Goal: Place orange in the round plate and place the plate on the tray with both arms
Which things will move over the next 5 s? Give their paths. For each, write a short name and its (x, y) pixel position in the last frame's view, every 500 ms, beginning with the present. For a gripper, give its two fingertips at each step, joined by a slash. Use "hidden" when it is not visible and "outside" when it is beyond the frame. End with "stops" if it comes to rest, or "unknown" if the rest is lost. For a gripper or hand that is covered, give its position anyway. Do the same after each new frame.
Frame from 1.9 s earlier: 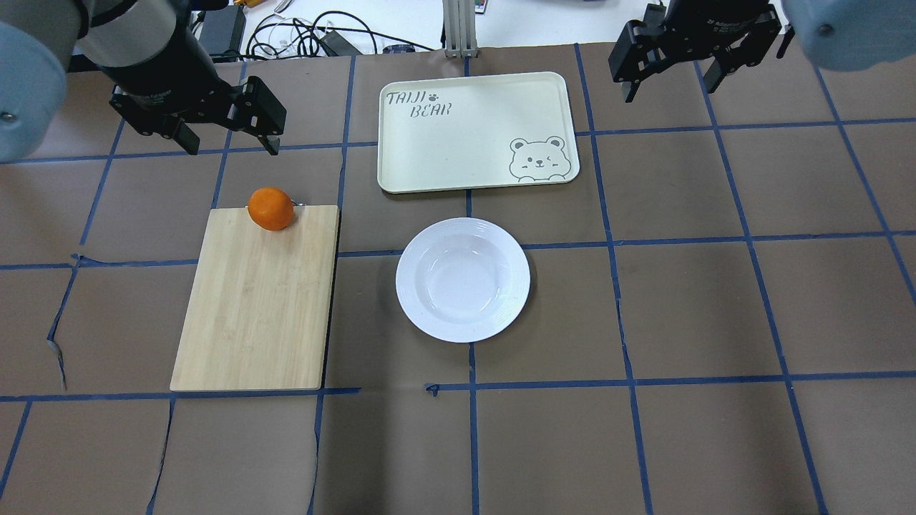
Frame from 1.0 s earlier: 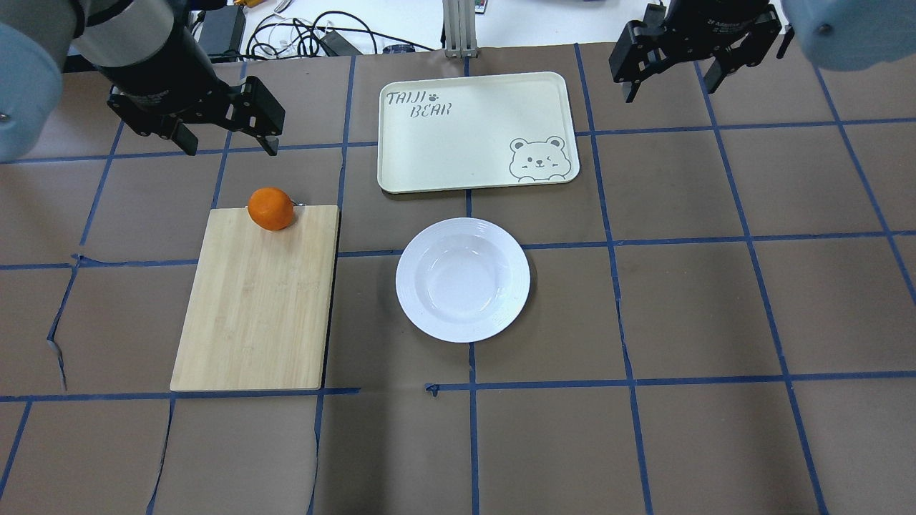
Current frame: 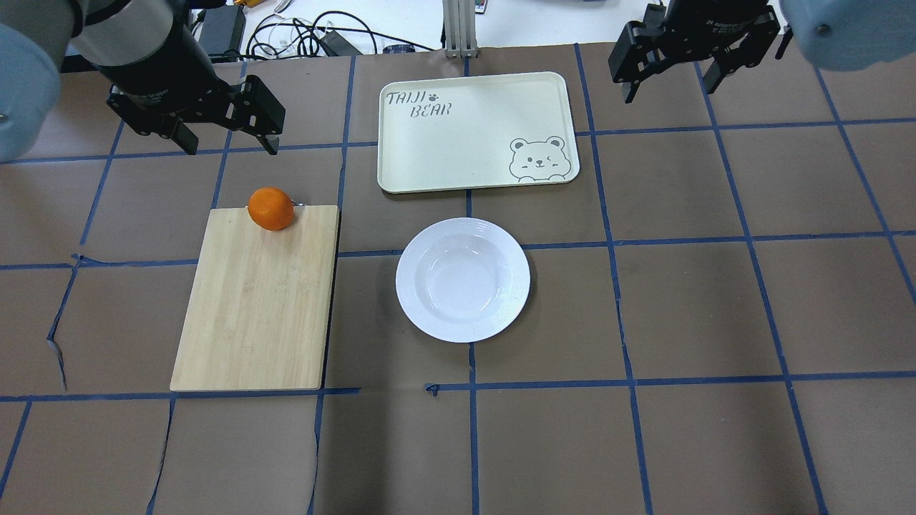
orange: (270, 209) (270, 209) (270, 209) (270, 209) (270, 209) (271, 209) (279, 207) (303, 197) (395, 219) (440, 259) (447, 268)
robot's left gripper: (197, 150)/(271, 149) (194, 150)/(269, 149) (197, 151)/(270, 149) (220, 157)/(284, 156) (230, 178)/(282, 181) (255, 201)/(302, 201) (258, 211)/(294, 212) (284, 201)/(321, 198) (377, 224)/(418, 219) (428, 264)/(468, 258) (413, 247)/(467, 235)

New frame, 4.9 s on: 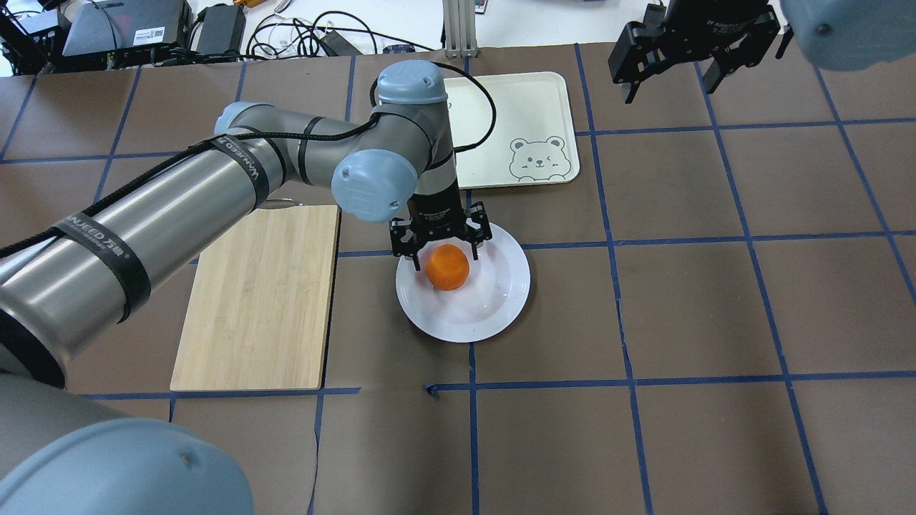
orange: (447, 267) (447, 269) (447, 269) (447, 269) (447, 269) (447, 269) (447, 269) (445, 268) (439, 266) (446, 246) (466, 196)
white round plate: (462, 279) (462, 279) (462, 279) (462, 279) (462, 279) (462, 279) (462, 279) (461, 278) (457, 276) (452, 260) (458, 220)
robot's left gripper: (422, 263)/(473, 253) (372, 191)/(430, 173) (322, 136)/(393, 123) (294, 168)/(369, 157) (239, 142)/(312, 136) (212, 142)/(286, 133) (205, 146)/(280, 137) stops
robot's right gripper: (629, 97)/(703, 88) (626, 89)/(701, 81) (617, 105)/(687, 102) (565, 162)/(623, 174) (527, 219)/(575, 241) (514, 241)/(552, 262) (501, 247)/(540, 271) (479, 265)/(520, 286) (479, 265)/(511, 281) (493, 268)/(497, 270) (497, 236)/(501, 239)

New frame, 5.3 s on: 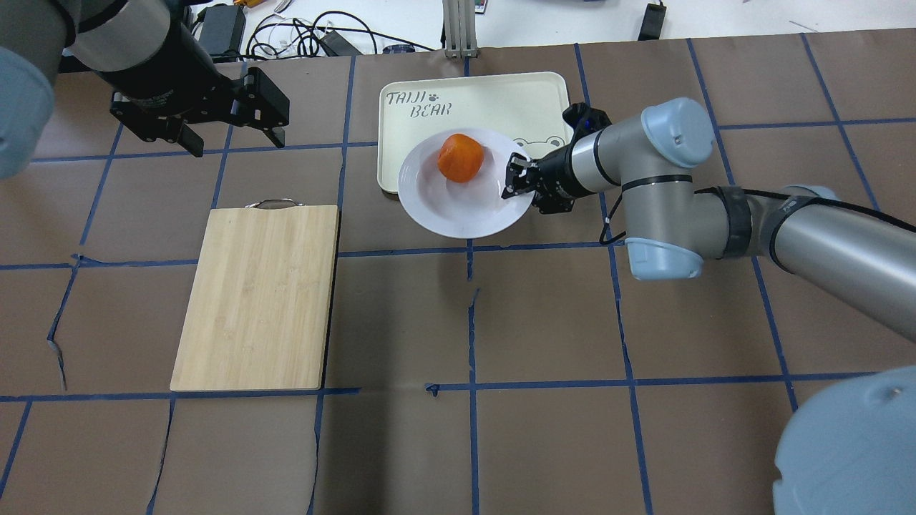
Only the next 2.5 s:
orange: (459, 157) (464, 122) (468, 87) (466, 92) stops
white round plate: (465, 183) (473, 142) (481, 102) stops
robot's right gripper: (506, 193)/(509, 195) (514, 122)/(517, 124) (516, 113)/(518, 114) (515, 103)/(532, 117) (564, 97)/(606, 115) (624, 110)/(688, 113)

